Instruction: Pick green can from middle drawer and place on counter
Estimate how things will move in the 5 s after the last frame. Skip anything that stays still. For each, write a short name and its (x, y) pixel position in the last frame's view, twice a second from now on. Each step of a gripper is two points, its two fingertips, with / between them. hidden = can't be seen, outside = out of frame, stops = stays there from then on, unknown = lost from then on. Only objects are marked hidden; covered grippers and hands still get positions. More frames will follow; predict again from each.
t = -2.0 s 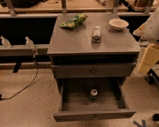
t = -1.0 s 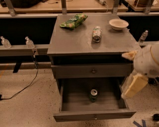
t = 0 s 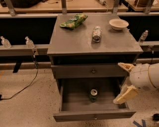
robot gripper: (114, 102)/(118, 63) (110, 98)/(117, 66) (108, 97)/(117, 70) (106, 98)/(115, 74) (103, 100)/(113, 78) (99, 100)/(110, 81) (94, 100)/(105, 83) (93, 101)/(104, 84) (92, 99)/(101, 85) (91, 96)/(97, 85) (89, 93)/(93, 86)

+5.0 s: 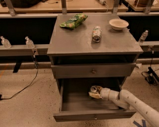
green can: (93, 93) (97, 87) (101, 82) (103, 79) (103, 80) (103, 79) (103, 72) (105, 59) (107, 46) (111, 38) (113, 36)
robot gripper: (89, 93)/(93, 86) (93, 88)/(97, 81) (97, 83)/(101, 76) (99, 79)/(103, 72) (99, 81)/(101, 73) (99, 81)/(99, 72) (99, 75)/(98, 64) (101, 61)/(101, 50) (104, 46)/(105, 37) (107, 37)/(110, 29) (108, 34)/(112, 27)

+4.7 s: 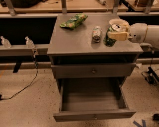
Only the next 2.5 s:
green can: (112, 35) (113, 36) (114, 37) stops
robot gripper: (108, 33)/(112, 26) (109, 34)/(112, 27) (110, 34)/(113, 28) (110, 35)/(114, 29) (108, 37)/(116, 27) (108, 40)/(119, 25)

